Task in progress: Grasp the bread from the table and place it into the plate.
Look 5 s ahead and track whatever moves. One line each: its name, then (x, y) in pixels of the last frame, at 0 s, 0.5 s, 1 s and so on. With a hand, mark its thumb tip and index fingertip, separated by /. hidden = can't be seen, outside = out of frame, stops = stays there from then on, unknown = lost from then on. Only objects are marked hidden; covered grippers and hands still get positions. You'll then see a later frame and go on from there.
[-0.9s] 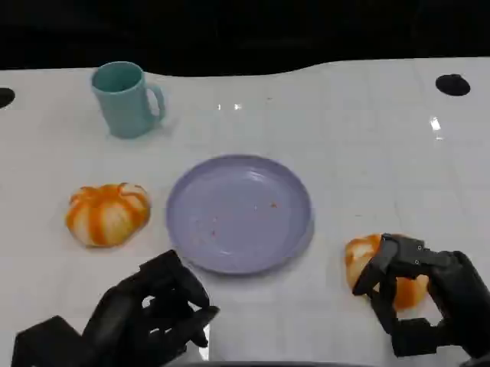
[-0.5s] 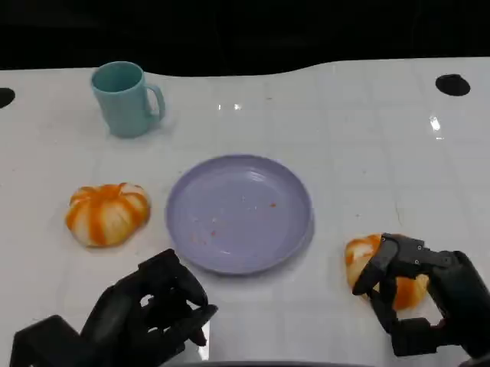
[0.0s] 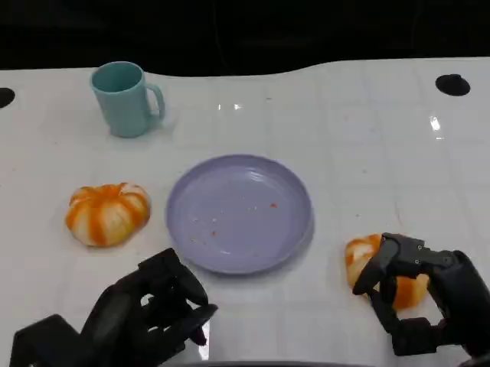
orange-striped bread bun: (389, 272) (389, 272) (389, 272) (389, 272) (389, 272) (389, 272) (381, 266) (373, 239) (364, 203) (333, 196) (286, 207)
left black robot hand: (217, 307)/(207, 304) (218, 307)/(208, 304) (220, 308)/(210, 305) (224, 310)/(213, 306) (227, 310)/(216, 307) (229, 312)/(217, 307) (229, 311)/(218, 307) (227, 310)/(217, 305) (228, 307)/(218, 302) (230, 310)/(220, 304) (233, 315)/(223, 309)
right black robot hand: (369, 291)/(354, 293) (375, 287)/(351, 252) (396, 300)/(357, 223) (413, 318)/(360, 225) (398, 319)/(354, 234) (393, 304)/(358, 245) (376, 284)/(349, 238) (366, 260)/(345, 224) (353, 233)/(340, 195) (328, 220)/(316, 176) (295, 216)/(279, 164)

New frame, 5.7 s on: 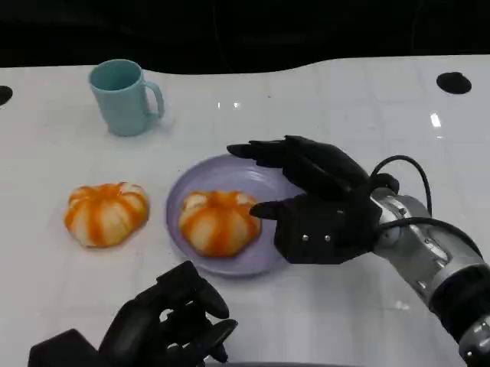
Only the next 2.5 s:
left black robot hand: (237, 323)/(227, 317) (237, 320)/(228, 314) (238, 317)/(229, 311) (236, 315)/(227, 309) (231, 314)/(221, 308) (225, 313)/(215, 307)
right black robot hand: (250, 211)/(227, 148) (276, 225)/(252, 169) (303, 239)/(277, 190) (329, 255)/(305, 220) (356, 276)/(335, 263) (382, 297)/(366, 306)

